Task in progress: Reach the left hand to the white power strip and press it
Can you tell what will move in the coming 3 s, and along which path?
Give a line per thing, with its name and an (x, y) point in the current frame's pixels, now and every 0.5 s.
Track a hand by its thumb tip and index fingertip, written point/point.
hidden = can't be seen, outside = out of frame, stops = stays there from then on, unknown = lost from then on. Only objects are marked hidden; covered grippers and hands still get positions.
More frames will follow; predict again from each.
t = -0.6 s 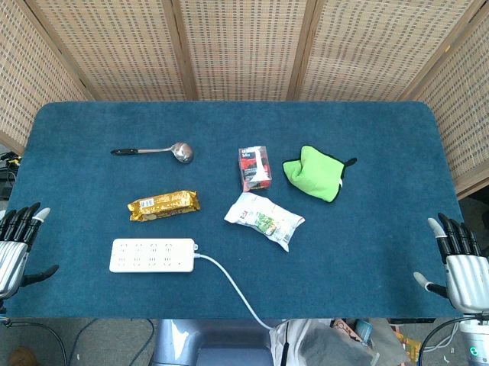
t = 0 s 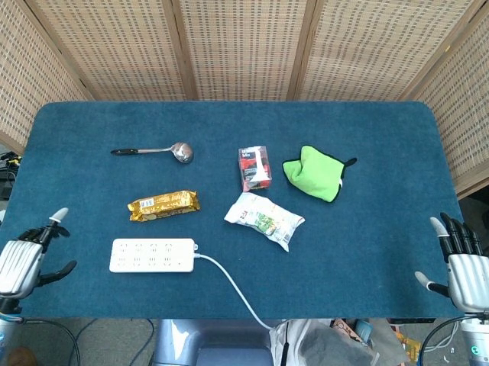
left robot hand: (76, 262)/(66, 209) (125, 268)/(147, 242) (158, 269)/(176, 252) (165, 271)/(182, 255) (164, 271)/(181, 255) (161, 267)/(179, 251) (158, 262)/(176, 245)

